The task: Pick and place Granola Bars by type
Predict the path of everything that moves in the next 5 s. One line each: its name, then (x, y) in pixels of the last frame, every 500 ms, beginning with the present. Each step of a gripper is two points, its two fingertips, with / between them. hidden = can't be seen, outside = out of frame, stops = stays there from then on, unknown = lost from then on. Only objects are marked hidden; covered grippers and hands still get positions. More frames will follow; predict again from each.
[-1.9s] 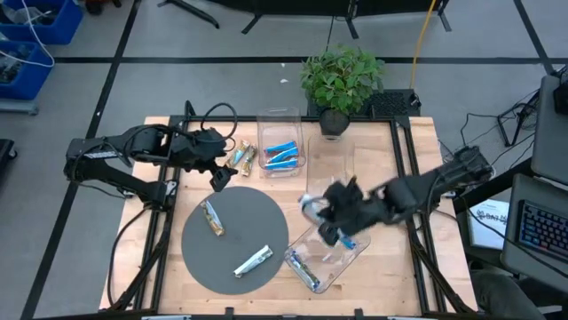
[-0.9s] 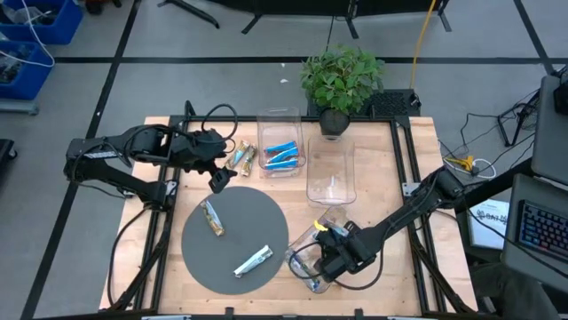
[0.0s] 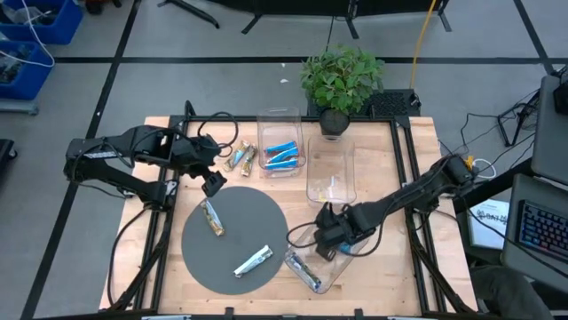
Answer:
blue and tan granola bar: (237, 156) (237, 156) (237, 156) (237, 156) (237, 156) (237, 156) (237, 156) (236, 155) (235, 153) (235, 145) (244, 141)
robot's left gripper: (216, 164)/(227, 180) (204, 174)/(221, 183) (217, 148)/(232, 162) (222, 138)/(235, 152) (216, 150)/(227, 163) (225, 151)/(236, 163) (228, 156)/(239, 167) (230, 161)/(237, 167) (232, 163)/(232, 163) (237, 154)/(238, 155) (241, 151)/(241, 152)
robot's right gripper: (327, 237)/(331, 231) (326, 226)/(329, 217) (318, 213)/(319, 202) (314, 205)/(315, 195) (312, 205)/(313, 195) (311, 204)/(313, 195) (310, 201)/(312, 192) (305, 199)/(306, 189) (302, 198)/(303, 188) (292, 184)/(293, 173) (288, 165)/(291, 148)

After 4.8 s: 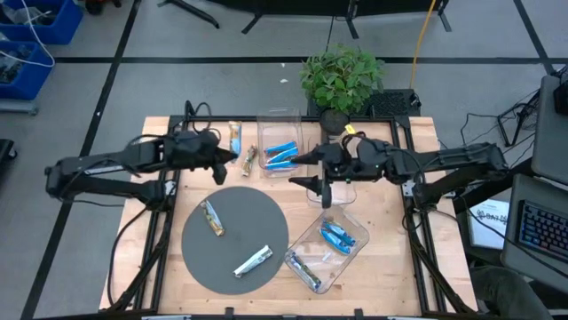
blue and tan granola bar: (234, 140) (258, 141) (281, 141) (291, 142) (291, 145) (290, 147) (295, 146) (307, 144) (316, 142) hidden hidden
robot's left gripper: (237, 154)/(237, 154) (250, 148)/(250, 149) (278, 156)/(278, 156) (293, 161)/(293, 161) (293, 162)/(293, 163) (292, 161)/(293, 163) (286, 151)/(289, 168) (261, 135)/(268, 162) (249, 135)/(256, 161) (245, 142)/(252, 167) (244, 142)/(251, 166)
robot's right gripper: (289, 176)/(290, 160) (288, 154)/(293, 138) (288, 144)/(294, 127) (281, 154)/(285, 138) (283, 151)/(285, 142) (284, 147)/(284, 147) (287, 146)/(287, 146) (305, 143)/(305, 143) (315, 153)/(315, 153) (320, 164)/(320, 164) (328, 156)/(328, 156)

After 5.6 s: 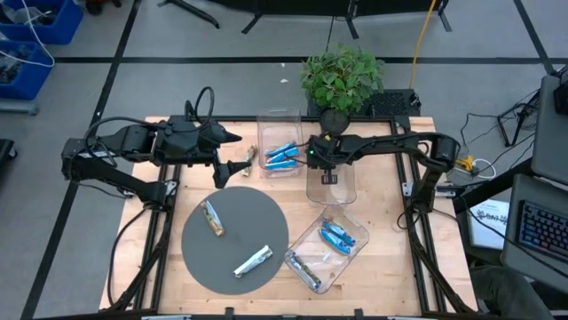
robot's left gripper: (243, 138)/(252, 163) (242, 142)/(250, 166) (220, 131)/(239, 147) (222, 127)/(242, 142) (224, 150)/(240, 167) (227, 154)/(245, 163) (233, 156)/(250, 161) (238, 161)/(255, 166) (240, 163)/(255, 167) (243, 166)/(247, 166) (245, 168)/(246, 168)
robot's right gripper: (323, 157)/(323, 157) (324, 161)/(324, 155) (321, 157)/(322, 142) (310, 162)/(314, 145) (296, 177)/(299, 159) (296, 186)/(298, 168) (297, 189)/(298, 171) (297, 188)/(298, 170) stops

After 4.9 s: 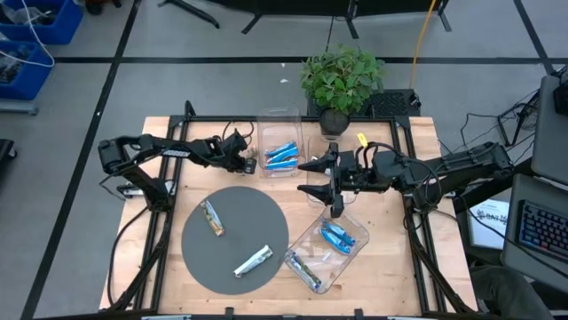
green and tan granola bar: (249, 160) (246, 149) (249, 141) (256, 142) (270, 153) (273, 156) (268, 151) stops
robot's left gripper: (245, 168)/(245, 168) (246, 158)/(246, 158) (248, 148)/(248, 148) (253, 152)/(253, 152) (275, 168)/(275, 168) (277, 163)/(277, 163) (270, 164)/(270, 164) stops
robot's right gripper: (298, 184)/(298, 167) (298, 184)/(298, 166) (298, 185)/(298, 164) (291, 171)/(294, 150) (276, 161)/(281, 141) (281, 162)/(285, 141) (281, 155)/(287, 135) (278, 154)/(284, 135) (270, 155)/(276, 136) (264, 156)/(271, 138) (266, 151)/(268, 142)

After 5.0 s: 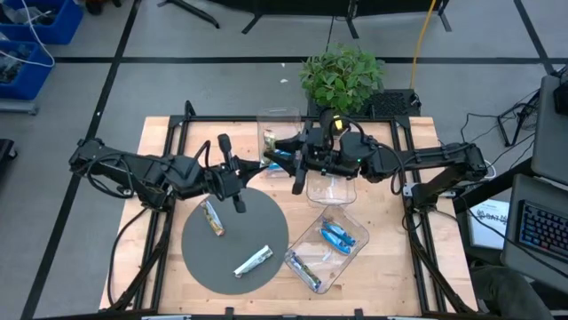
green and tan granola bar: (268, 148) (267, 149) (280, 146) (298, 143) (317, 140) hidden hidden hidden hidden (321, 179) (321, 178)
robot's left gripper: (269, 164)/(269, 164) (269, 162)/(269, 163) (264, 146)/(271, 164) (253, 132)/(266, 158) (238, 121)/(253, 144) (235, 126)/(250, 147) (234, 158)/(246, 177) (243, 184)/(254, 204) (249, 199)/(259, 219) (247, 216)/(256, 237) (248, 225)/(258, 247)
robot's right gripper: (266, 151)/(268, 142) (266, 150)/(266, 149) (277, 145)/(277, 145) (297, 140)/(297, 139) (318, 133)/(318, 133) (320, 144)/(320, 144) (324, 161)/(324, 161) (327, 173)/(327, 173) (321, 175)/(321, 168) (322, 172)/(321, 161) (322, 176)/(323, 162)

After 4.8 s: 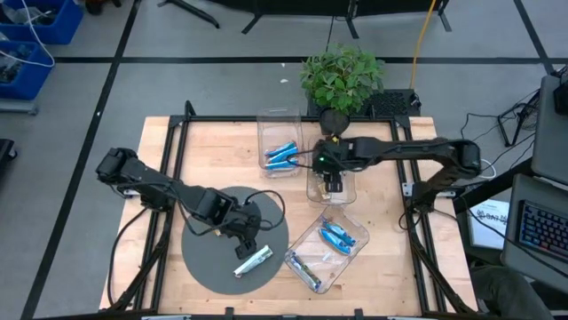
white and green granola bar: (253, 261) (253, 261) (253, 261) (253, 261) (253, 261) (254, 261) (254, 260) (252, 258) (253, 226) (258, 190) (266, 169)
robot's left gripper: (245, 225)/(254, 246) (250, 221)/(261, 242) (256, 230)/(265, 252) (255, 242)/(267, 261) (253, 242)/(266, 261) (256, 244)/(265, 257) (259, 246)/(263, 251) (259, 248)/(261, 250) (263, 215)/(265, 216) (267, 175)/(268, 177) (277, 152)/(277, 154)
robot's right gripper: (324, 171)/(324, 158) (317, 182)/(319, 166) (306, 181)/(306, 164) (306, 179)/(306, 162) (306, 179)/(306, 162) (306, 179)/(306, 162) (305, 177)/(305, 159) (305, 170)/(305, 153) (305, 166)/(306, 150) (298, 164)/(301, 149) (289, 163)/(294, 149)

